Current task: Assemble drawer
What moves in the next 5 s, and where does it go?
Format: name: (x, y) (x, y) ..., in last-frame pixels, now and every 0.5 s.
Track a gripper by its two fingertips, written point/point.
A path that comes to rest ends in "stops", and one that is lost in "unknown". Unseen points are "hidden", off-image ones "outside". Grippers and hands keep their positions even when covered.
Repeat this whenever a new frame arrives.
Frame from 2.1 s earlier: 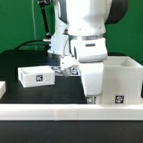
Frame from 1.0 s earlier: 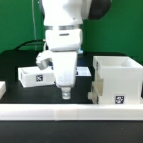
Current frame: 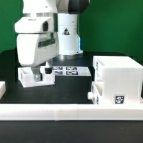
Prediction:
white drawer with knob: (36, 76) (36, 76) (36, 76) (36, 76) (36, 76) (36, 76) (36, 76) (36, 76) (37, 77) (38, 76) (43, 73)
gripper: (39, 80)/(47, 74) (37, 78)/(49, 73) (34, 75)/(52, 72) (34, 68)/(52, 66) (35, 68)/(52, 66) (37, 71)/(54, 69) (39, 75)/(56, 73) (41, 77)/(54, 75) (47, 76)/(49, 76) (47, 75)/(49, 74) (50, 69)/(51, 69)

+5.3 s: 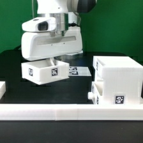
white drawer with knob: (45, 71) (49, 73) (60, 75) (69, 77) (75, 78) (77, 78) (80, 80) (80, 80) (80, 81) (82, 80) (83, 80)
gripper: (55, 71)/(56, 70) (57, 71)/(58, 71) (60, 74)/(60, 74) (60, 74)/(60, 74) (67, 75)/(67, 75) (69, 75)/(69, 75) (71, 77)/(70, 77) (70, 78)/(70, 77) (70, 77)/(70, 76) (73, 77)/(73, 76) (73, 77)/(73, 76)

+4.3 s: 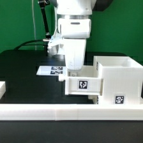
white drawer with knob: (82, 80) (82, 80) (83, 80) (83, 81) (84, 81) (87, 81) (90, 81) (90, 81) (90, 81) (90, 81) (95, 81)
gripper: (72, 77)/(72, 76) (73, 77)/(73, 77) (73, 77)/(73, 77) (73, 78)/(73, 78) (74, 78)/(74, 78) (80, 78)/(80, 78) (79, 79)/(79, 78) (79, 70)/(78, 64) (68, 61)/(67, 55) (57, 78)/(57, 69) (66, 85)/(65, 75)

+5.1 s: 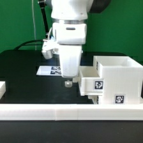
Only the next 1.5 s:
white drawer with knob: (97, 81) (111, 81) (113, 81) (113, 81)
gripper: (69, 85)/(68, 75) (83, 85)/(81, 75) (81, 85)/(78, 75) (75, 86)/(73, 76)

